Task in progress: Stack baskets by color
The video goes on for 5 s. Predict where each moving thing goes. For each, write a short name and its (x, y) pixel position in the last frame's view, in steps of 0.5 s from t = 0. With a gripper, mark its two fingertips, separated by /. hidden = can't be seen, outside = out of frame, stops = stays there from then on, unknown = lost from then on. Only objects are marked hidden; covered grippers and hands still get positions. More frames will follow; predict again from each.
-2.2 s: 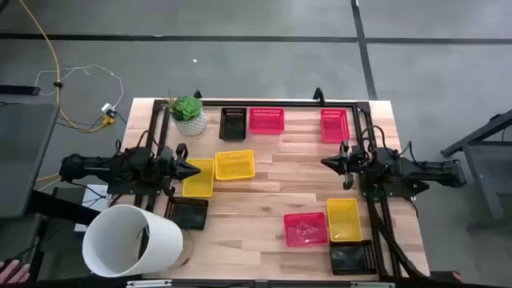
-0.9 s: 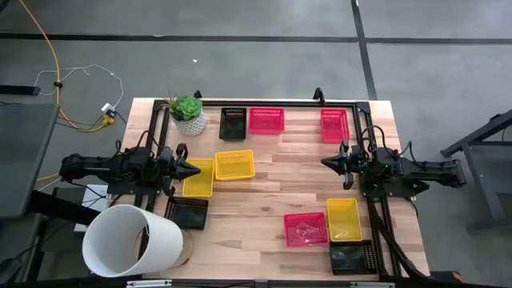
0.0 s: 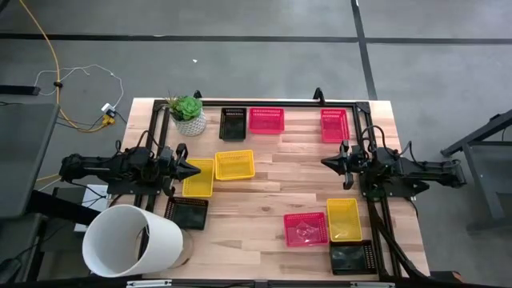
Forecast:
pink plastic basket: (266, 120) (266, 120) (266, 120) (266, 120) (266, 120) (266, 120) (266, 120) (266, 120) (266, 122) (288, 117) (321, 109)
robot's left gripper: (200, 172)/(200, 172) (200, 172)/(200, 172) (200, 172)/(200, 172) (200, 172)/(200, 172) (180, 144)/(180, 144) (207, 148)/(207, 148) (208, 146)/(208, 146) stops
robot's right gripper: (321, 161)/(321, 161) (321, 162)/(321, 161) (322, 160)/(322, 160) (339, 131)/(339, 131) (302, 139)/(302, 139) (287, 135)/(287, 135) (280, 122)/(289, 119) (281, 126)/(291, 125) (282, 125)/(285, 125) (294, 113)/(294, 113) (334, 95)/(334, 95)

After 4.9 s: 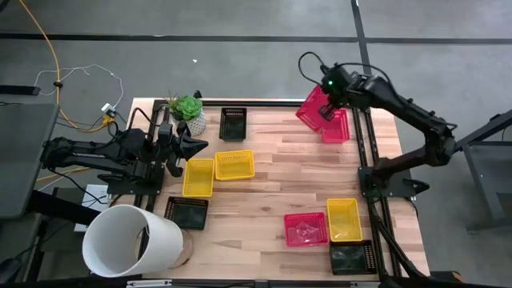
pink plastic basket: (318, 109) (334, 110) (334, 122) (328, 131) (325, 135) (323, 137) stops
pink plastic basket: (334, 126) (334, 126) (332, 128) (328, 135) (324, 139) stops
robot's right gripper: (332, 98)/(332, 98) (343, 92)/(343, 92) (341, 108)/(341, 108) (330, 116)/(330, 116) (330, 120)/(330, 120) (328, 123)/(329, 120) (325, 120)/(329, 114) (324, 115)/(324, 115) (321, 122)/(321, 122) (306, 122)/(306, 122) (302, 145)/(302, 145)

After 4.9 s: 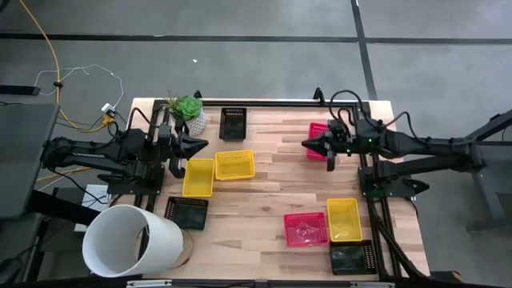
pink plastic basket: (306, 229) (306, 229) (306, 229) (306, 229) (305, 228) (306, 206) (315, 135) (328, 130) (325, 134) stops
robot's right gripper: (302, 144)/(302, 144) (300, 153)/(300, 153) (310, 201)/(308, 192) (313, 219)/(310, 206) (314, 219)/(312, 211) (309, 198)/(309, 198) (334, 140)/(334, 140) (336, 146)/(336, 146) stops

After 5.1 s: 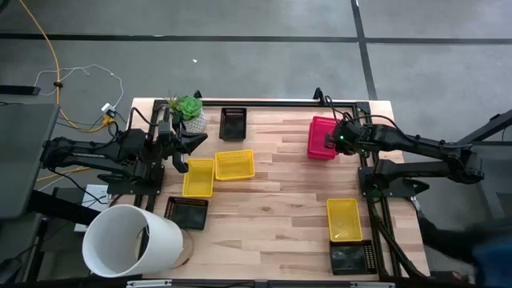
robot's left gripper: (207, 136)/(207, 136) (208, 136)/(208, 136) (206, 133)/(206, 133) (206, 133)/(206, 133) (206, 135)/(206, 135) (215, 156)/(215, 161) (205, 199)/(201, 210) (203, 200)/(199, 210) (202, 197)/(200, 207) (201, 200)/(201, 203) (205, 202)/(205, 203)
robot's right gripper: (335, 148)/(335, 148) (333, 147)/(339, 148) (328, 135)/(335, 134) (316, 133)/(317, 125) (316, 138)/(316, 129) stops

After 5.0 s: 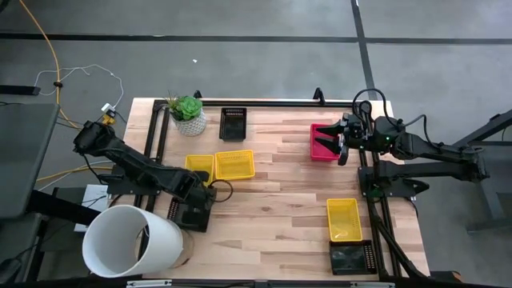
black plastic basket: (189, 214) (211, 166) (234, 117) (241, 110) (240, 111) (229, 116) (233, 118) (236, 121) (234, 124) stops
robot's left gripper: (205, 202)/(205, 203) (243, 170)/(243, 170) (232, 93)/(232, 93) (229, 98)/(229, 98) (230, 101)/(230, 101) (222, 102)/(222, 102) (219, 105)/(219, 105) (223, 111)/(223, 111) stops

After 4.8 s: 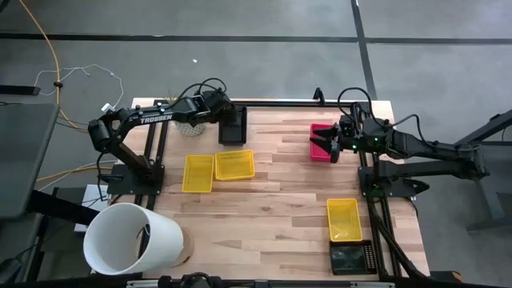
robot's left gripper: (221, 114)/(221, 114) (221, 112)/(225, 112) (234, 99)/(241, 102) (237, 104)/(240, 111) (212, 134)/(212, 142) (208, 132)/(209, 140) stops
robot's right gripper: (310, 138)/(312, 132) (310, 138)/(312, 132) (310, 137)/(312, 131) (311, 132)/(312, 126) (310, 136)/(311, 128) (310, 137)/(311, 130) (311, 159)/(308, 152) (340, 226)/(340, 219) (366, 242)/(368, 233) (363, 234)/(366, 225) (353, 234)/(355, 224)

